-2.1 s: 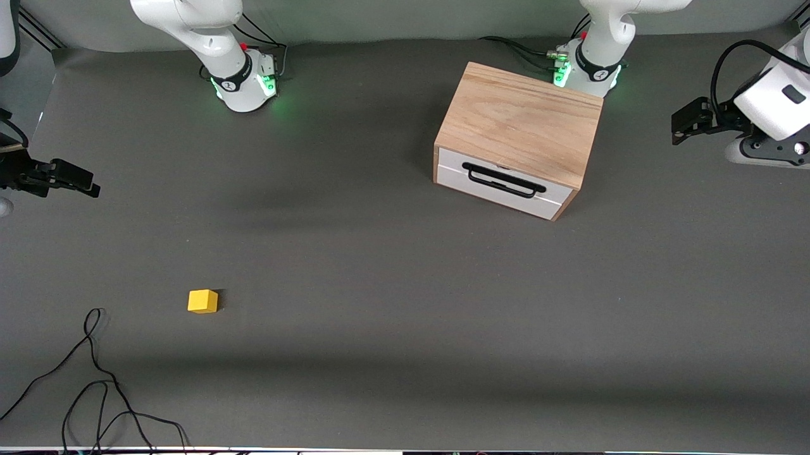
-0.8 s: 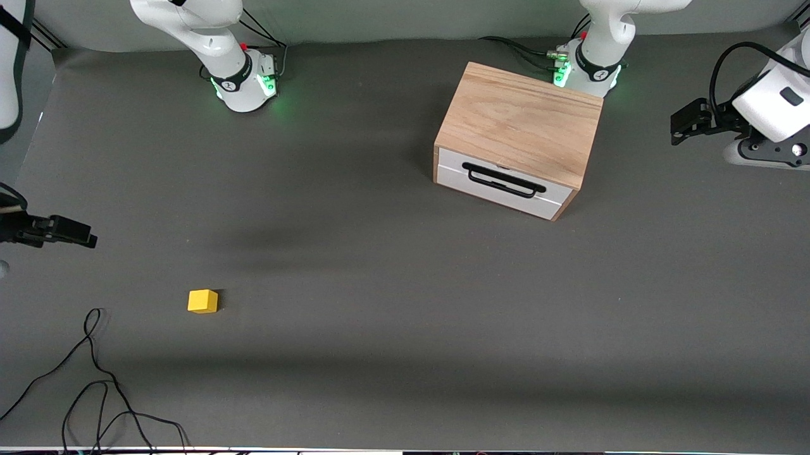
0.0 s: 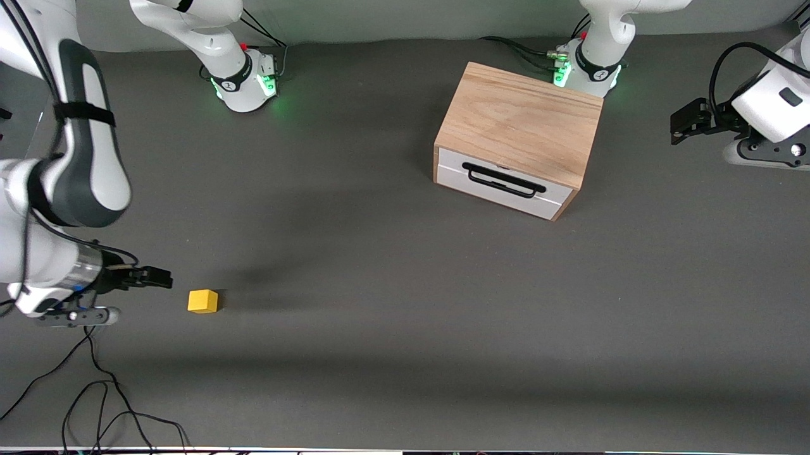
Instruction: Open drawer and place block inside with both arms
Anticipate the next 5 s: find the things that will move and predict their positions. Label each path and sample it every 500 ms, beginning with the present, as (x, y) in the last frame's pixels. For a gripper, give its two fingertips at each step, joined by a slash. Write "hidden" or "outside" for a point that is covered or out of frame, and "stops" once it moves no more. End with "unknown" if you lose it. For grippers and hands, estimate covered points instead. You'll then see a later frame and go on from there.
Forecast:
yellow block: (202, 301) (202, 301) (202, 301) (202, 301) (203, 301) (202, 301) (178, 296) (140, 248) (136, 203) (127, 197) (127, 197)
robot's left gripper: (676, 139)/(734, 144) (676, 139)/(734, 143) (676, 138)/(734, 142) (675, 137)/(734, 141) (675, 137)/(734, 141) (676, 137)/(734, 141) (677, 137)/(735, 141) (674, 141)/(732, 144) (671, 146)/(728, 150) (653, 155)/(709, 154) (582, 188)/(625, 170)
robot's right gripper: (130, 285)/(170, 284) (169, 293)/(203, 292) (182, 299)/(215, 299) (185, 299)/(217, 298) (191, 301)/(214, 300) (193, 301)/(212, 301) (164, 296)/(185, 296) (128, 246)/(153, 245) (124, 200)/(150, 199) (115, 196)/(140, 196) (115, 196)/(140, 196)

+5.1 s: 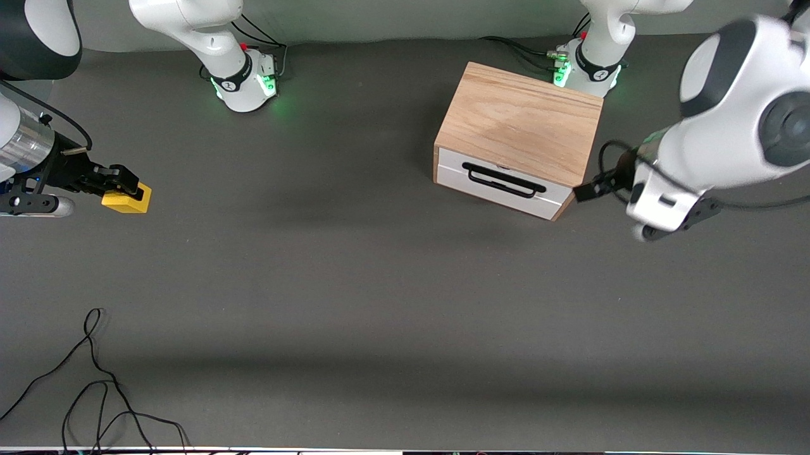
white-fronted drawer with black handle: (510, 161) (510, 161) (510, 161) (510, 161) (510, 161) (509, 162) (508, 166) (504, 178) (500, 188) (498, 195) (498, 197)
robot's left gripper: (578, 193)/(620, 174) (512, 215)/(548, 191) (512, 220)/(540, 191) (488, 220)/(509, 190) (488, 214)/(508, 184) (486, 217)/(506, 187) (484, 223)/(503, 194) (485, 239)/(506, 210) (488, 253)/(510, 224) (483, 266)/(504, 237) (475, 278)/(496, 248)

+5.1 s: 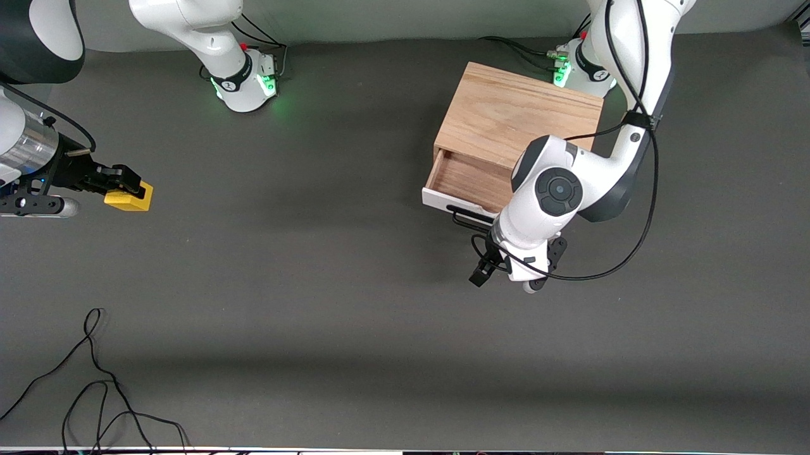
yellow block: (128, 196) (135, 195) (143, 195) (173, 191) (255, 180) (356, 168) (427, 180) (457, 189) stops
robot's left gripper: (475, 278)/(496, 248) (478, 271)/(501, 239) (539, 220)/(580, 196) (626, 193)/(683, 191) (624, 197)/(680, 199) (649, 190)/(705, 189) (672, 188)/(729, 185) (683, 175)/(740, 171) (676, 170)/(732, 171) (688, 175)/(744, 175) (686, 175)/(742, 175)
robot's right gripper: (117, 194)/(142, 194) (117, 194)/(142, 194) (129, 192)/(153, 193) (154, 188)/(179, 190) (236, 170)/(261, 172) (343, 159)/(368, 164) (418, 172)/(441, 179) (447, 180)/(469, 187) (452, 185)/(472, 191) stops

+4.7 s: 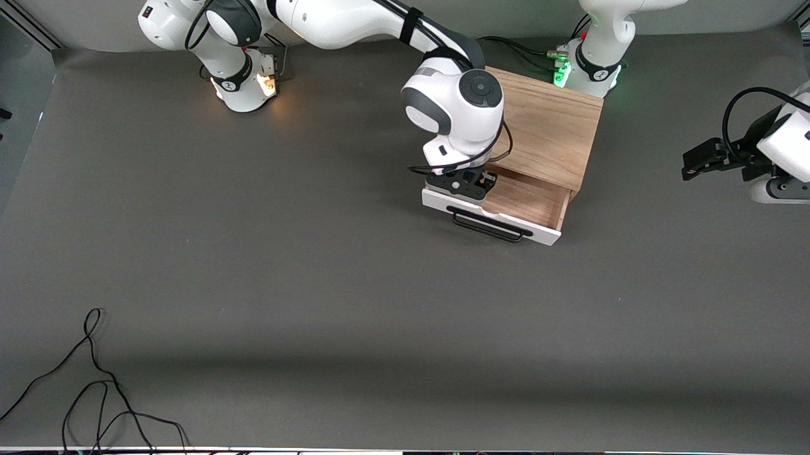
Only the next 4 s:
robot's right gripper: (451, 188)/(471, 194) (446, 183)/(479, 194) (444, 170)/(481, 182) (399, 153)/(441, 167) (238, 166)/(284, 175) (113, 177)/(159, 179) (71, 183)/(116, 188) (57, 185)/(102, 190) (55, 185)/(101, 190)

